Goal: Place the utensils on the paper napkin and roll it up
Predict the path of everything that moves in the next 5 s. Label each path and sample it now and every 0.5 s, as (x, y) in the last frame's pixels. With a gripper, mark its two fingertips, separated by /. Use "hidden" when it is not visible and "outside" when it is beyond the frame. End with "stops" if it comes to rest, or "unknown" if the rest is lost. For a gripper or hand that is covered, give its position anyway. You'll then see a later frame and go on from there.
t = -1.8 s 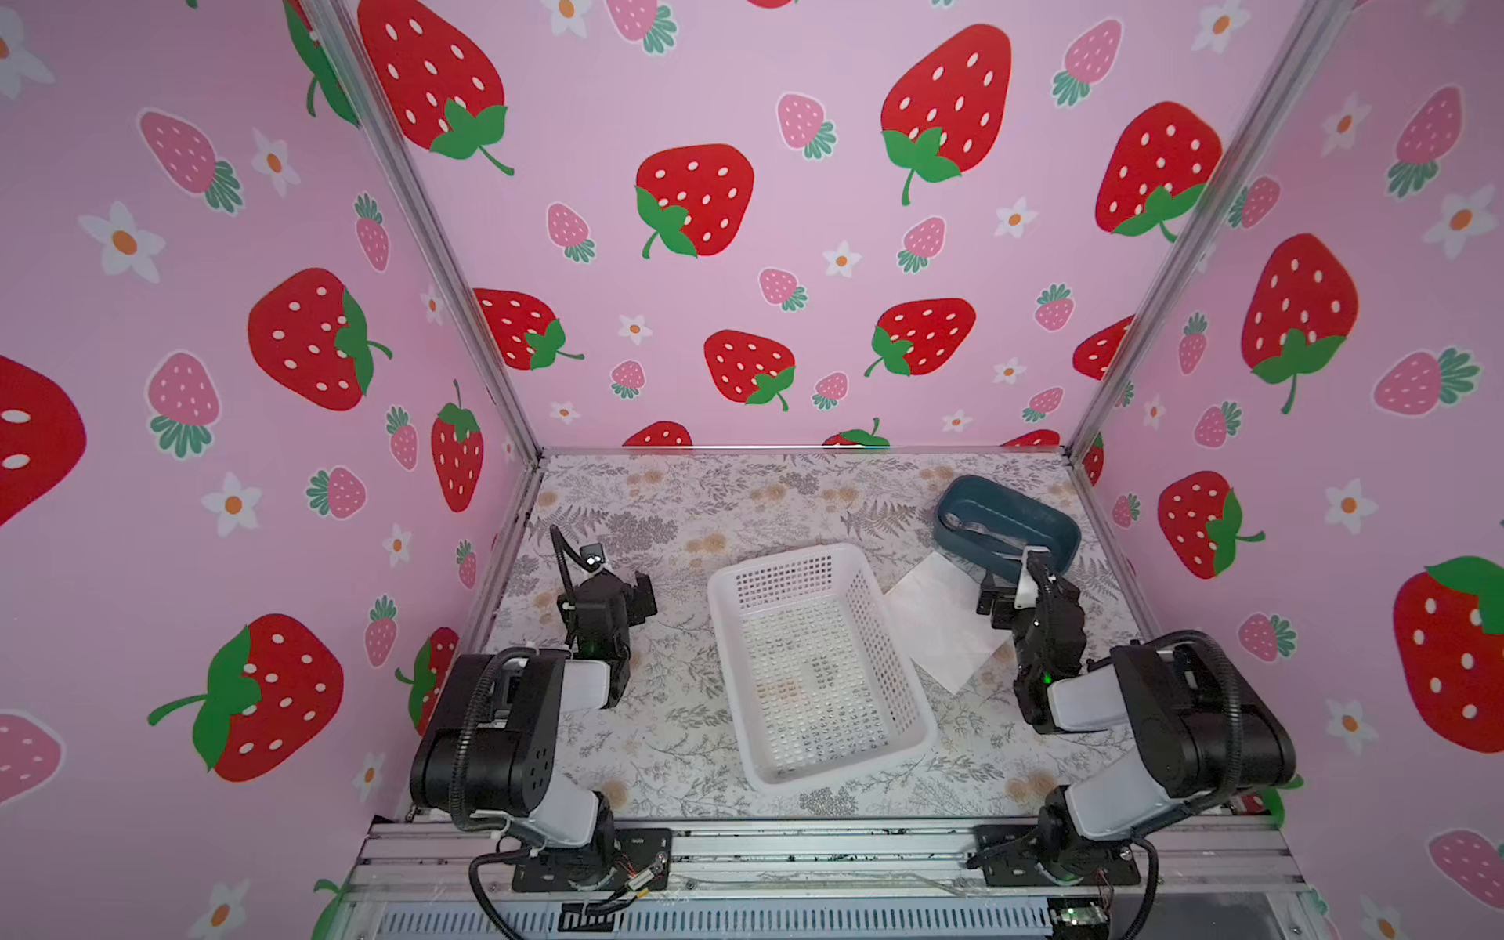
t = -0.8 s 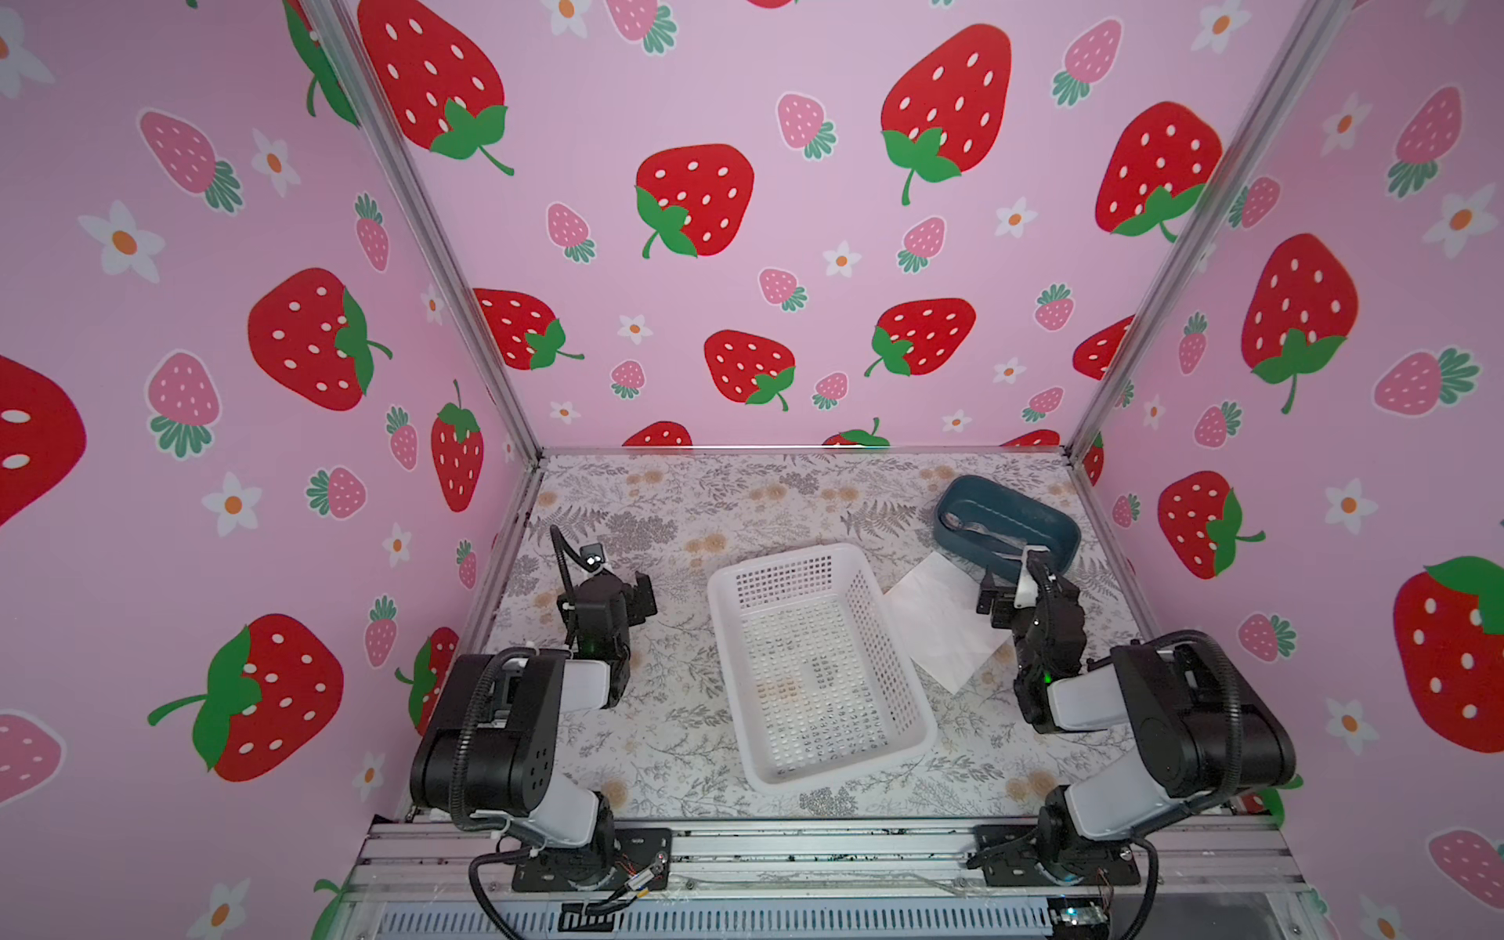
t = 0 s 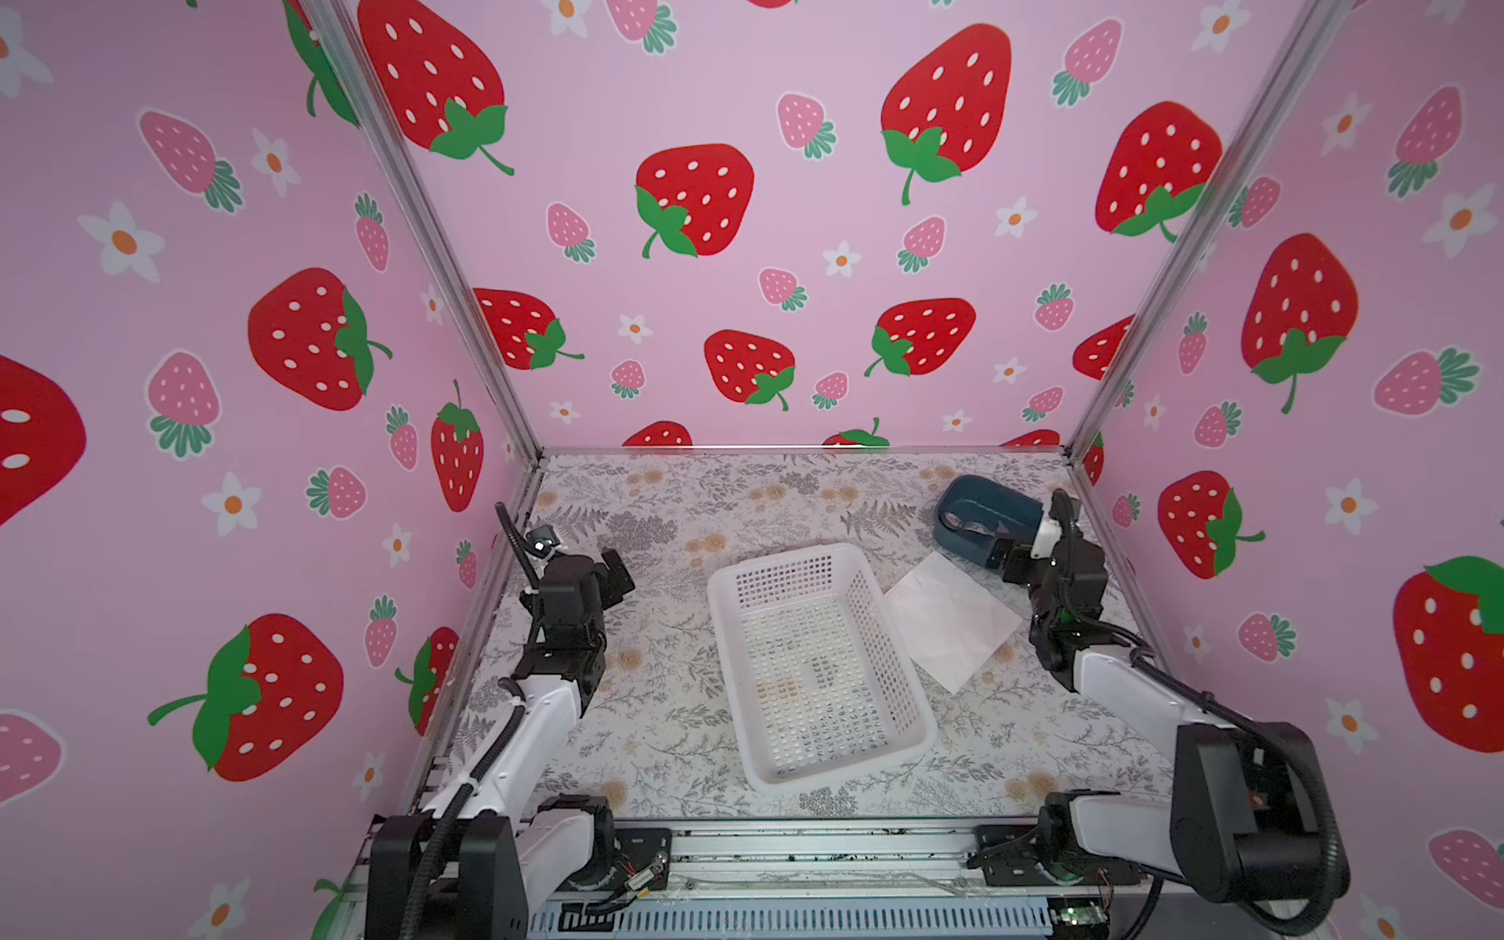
white plastic basket: (818, 663) (818, 663) (815, 660) (790, 603) (746, 551) (690, 534) (675, 533) stops
white paper napkin: (945, 620) (945, 620) (945, 620) (945, 620) (945, 620) (945, 620) (945, 620) (903, 634) (838, 658) (834, 670) (834, 670)
robot's left gripper: (548, 579)/(605, 552) (633, 606)/(672, 579) (666, 641)/(702, 613) (637, 630)/(684, 604) (631, 637)/(680, 608) (643, 644)/(690, 616) (707, 648)/(756, 632) (731, 649)/(783, 641) (753, 644)/(782, 638) (792, 637)/(808, 636) (784, 652)/(798, 652)
robot's right gripper: (1004, 521)/(1063, 532) (928, 608)/(949, 617) (871, 660)/(885, 665) (854, 617)/(859, 620) (807, 547)/(814, 553) (734, 543)/(755, 555) (925, 566)/(951, 582) (910, 613)/(935, 626) (811, 657)/(831, 664) (867, 636)/(881, 645) (866, 663)/(876, 669)

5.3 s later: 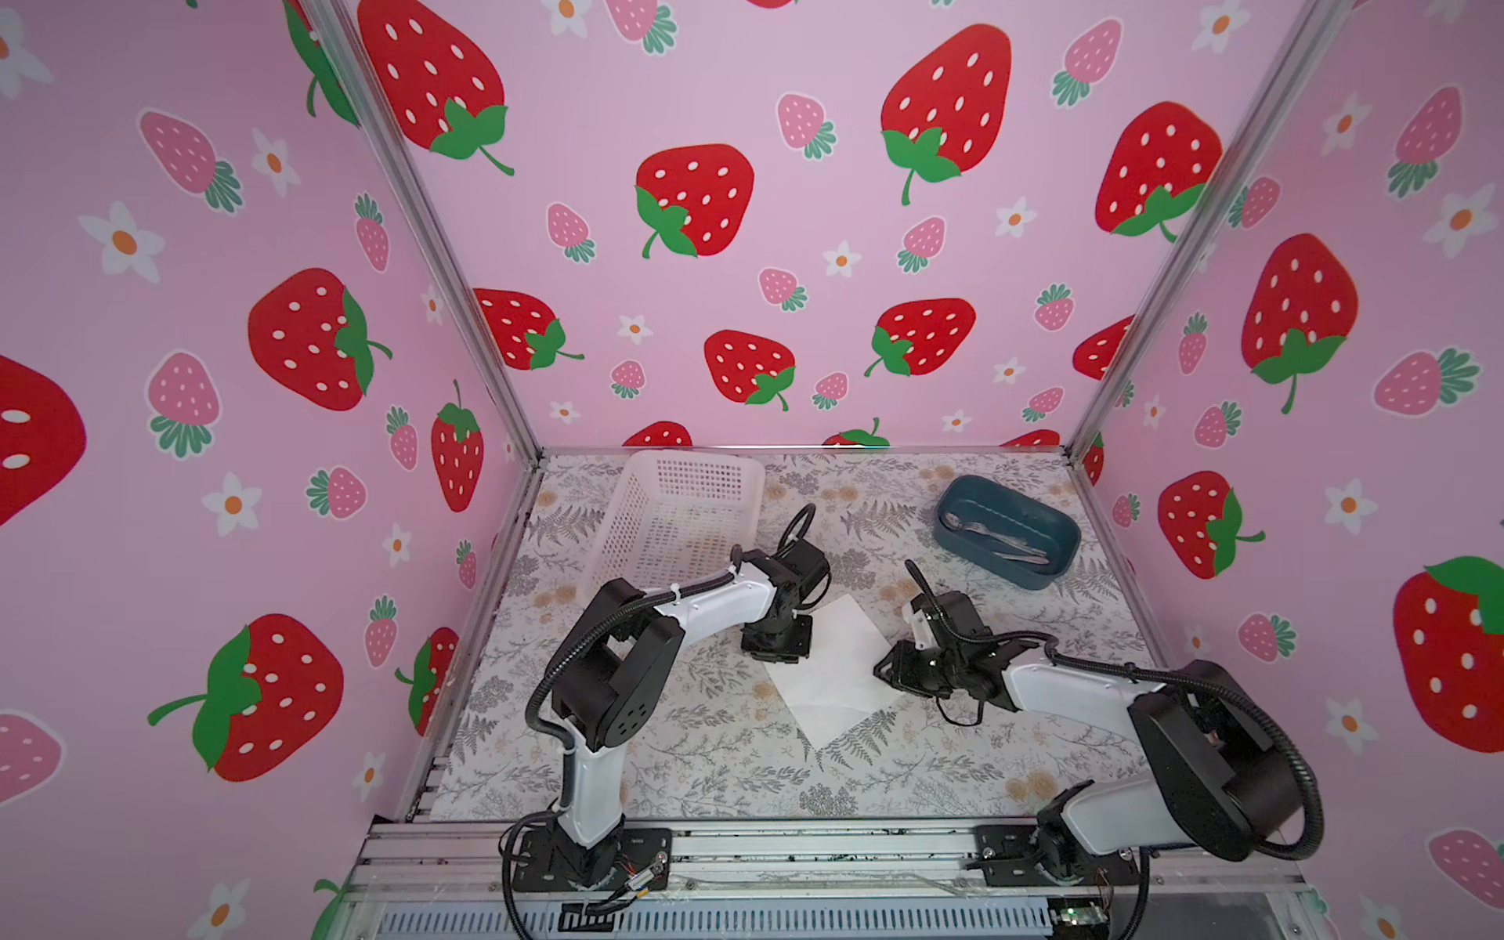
teal tray: (1006, 529) (1006, 529) (1006, 529) (1004, 531) (997, 541) (974, 569) stops
metal fork: (1006, 540) (1006, 540) (1006, 540) (1004, 543) hidden (973, 587) stops
metal spoon: (985, 533) (985, 533) (985, 533) (985, 533) (983, 542) (966, 567) stops
metal knife: (1003, 552) (1003, 552) (1003, 552) (999, 552) hidden (954, 592) (945, 591) stops
robot's left gripper: (779, 660)/(792, 661) (783, 688)/(799, 690) (781, 628)/(824, 632) (766, 637)/(813, 641) stops
robot's right gripper: (873, 666)/(883, 671) (884, 660)/(897, 664) (984, 523)/(1035, 539) (999, 540)/(1042, 560) (962, 555)/(999, 570) (895, 589)/(929, 596) (943, 549)/(976, 556) (960, 578)/(974, 581) (961, 572)/(970, 575) (959, 571)/(962, 572) (955, 562)/(962, 564)

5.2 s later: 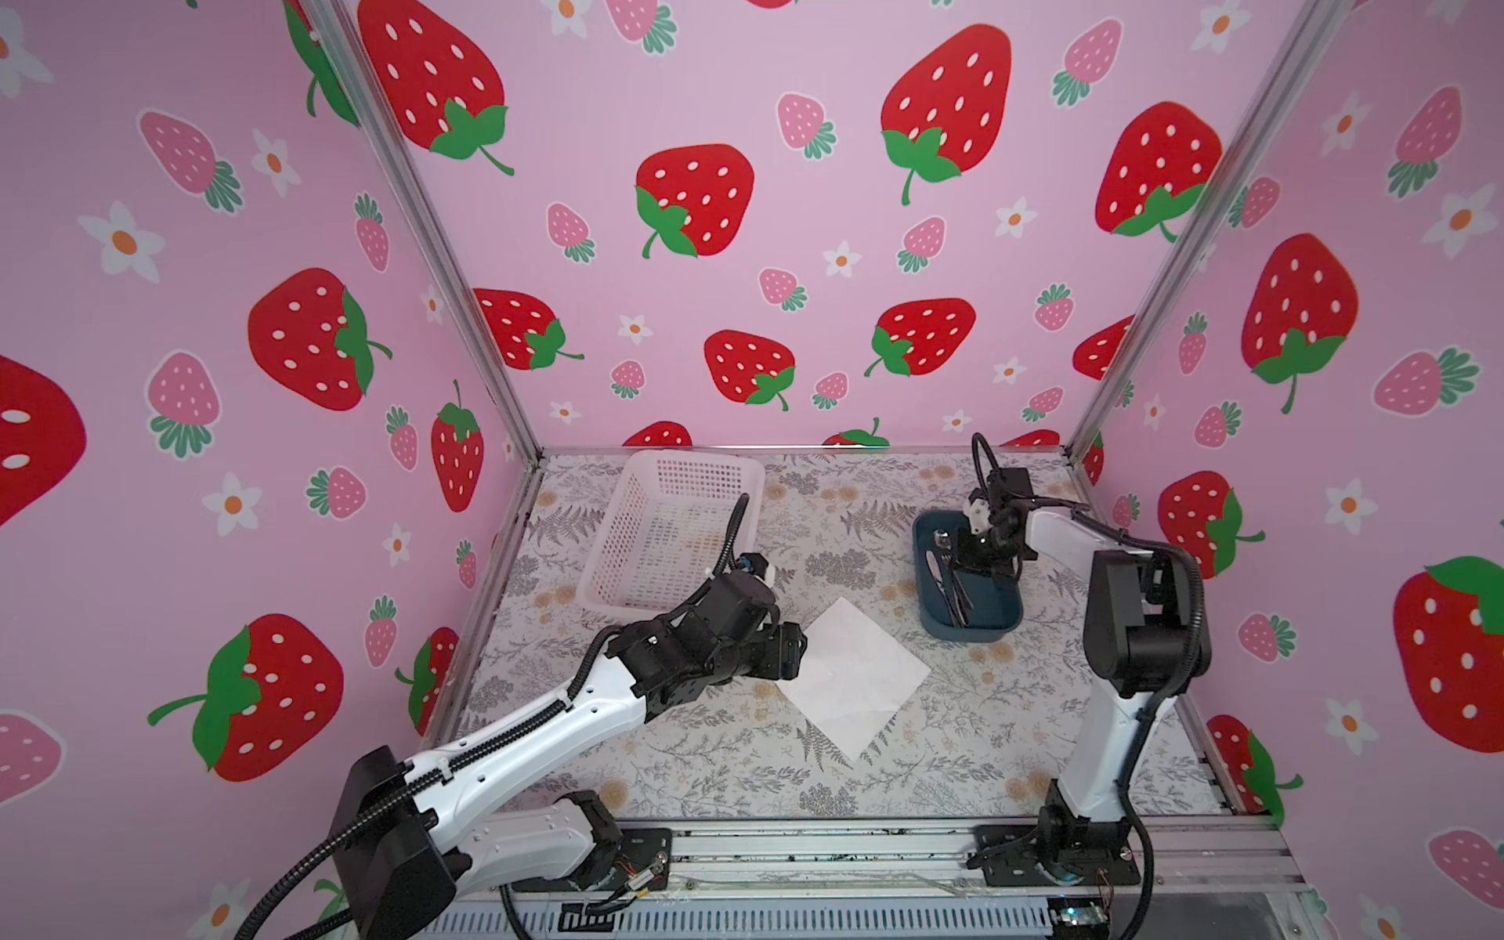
metal fork: (961, 587) (961, 587) (961, 587) (961, 587) (963, 586) (965, 585) (966, 581) (963, 576) (912, 592) stops
robot's left gripper: (760, 638)/(805, 643) (760, 639)/(805, 643) (759, 641)/(804, 645) (755, 642)/(799, 644) (754, 642)/(797, 643) (754, 641)/(797, 642) (766, 642)/(809, 644) (841, 619)/(874, 620) (891, 608)/(916, 607) (906, 595)/(923, 594) (909, 588)/(913, 587)
robot's right gripper: (952, 559)/(959, 561) (950, 573)/(961, 574) (953, 579)/(962, 580) (948, 579)/(955, 580) (950, 576)/(952, 576) (945, 579)/(946, 579) (953, 568)/(953, 569) (940, 570)/(940, 571) (904, 571)/(904, 571) stops

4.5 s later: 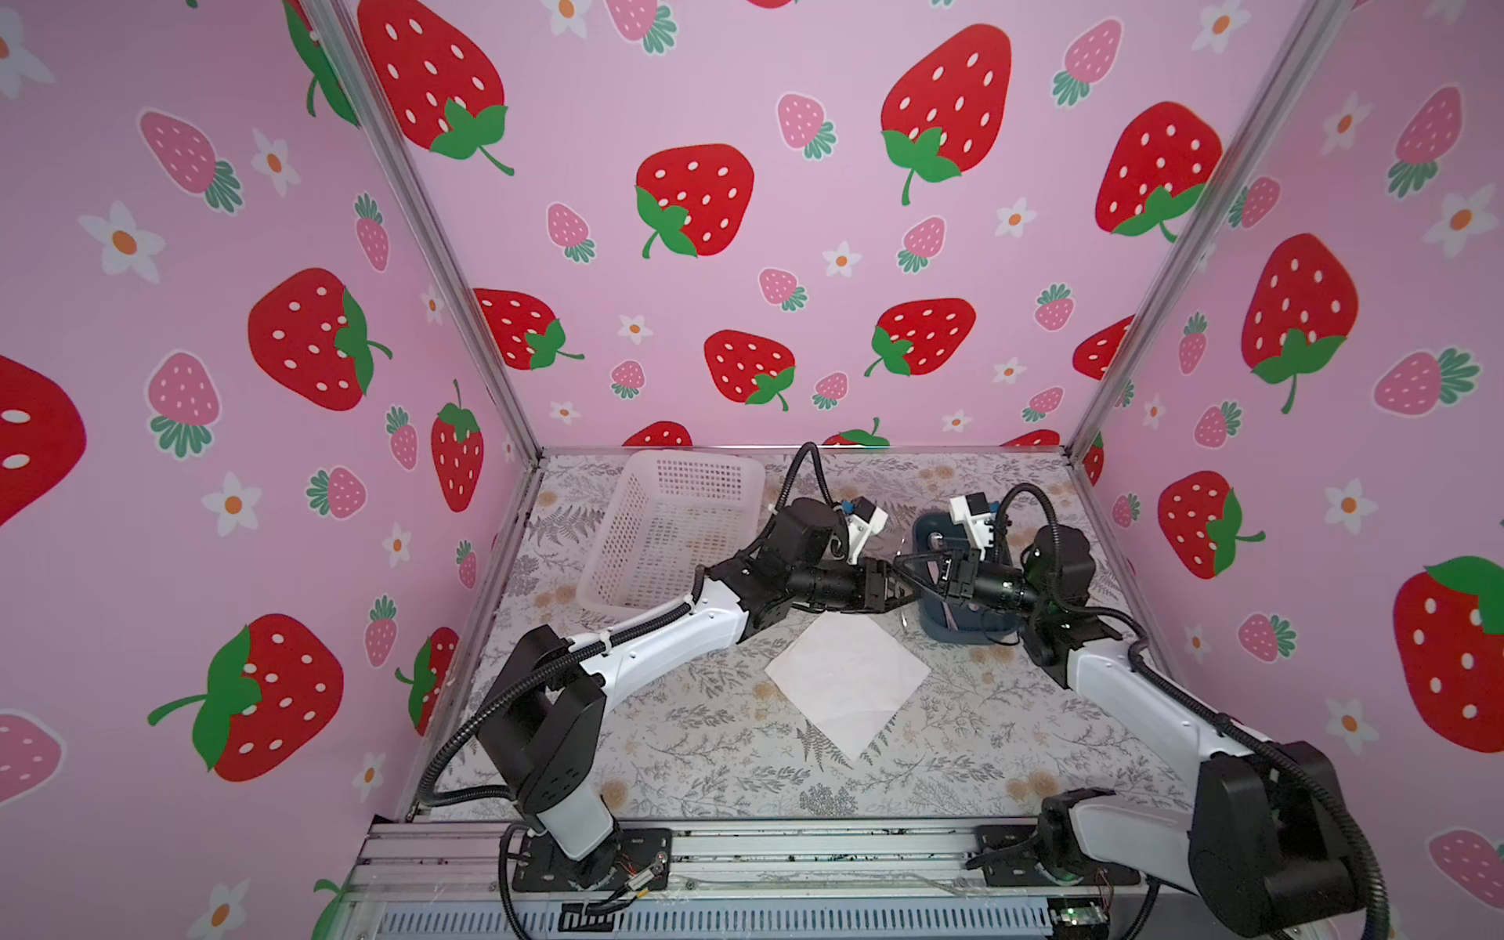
metal fork: (902, 590) (900, 590) (888, 590) (833, 624) (822, 645) (819, 662) stops
robot's left gripper: (906, 595)/(922, 594) (909, 588)/(913, 587) (898, 588)/(902, 588) (840, 624)/(845, 623) (810, 665)/(815, 665) (819, 669)/(823, 669) (820, 675)/(822, 675) (824, 669)/(836, 669) (812, 653)/(828, 653) (806, 636)/(818, 635) (809, 653)/(821, 652)
robot's right gripper: (896, 565)/(896, 565) (895, 565)/(895, 566) (895, 564)/(895, 568) (907, 574)/(914, 583) (920, 594)/(931, 603) (925, 604)/(938, 611) stops

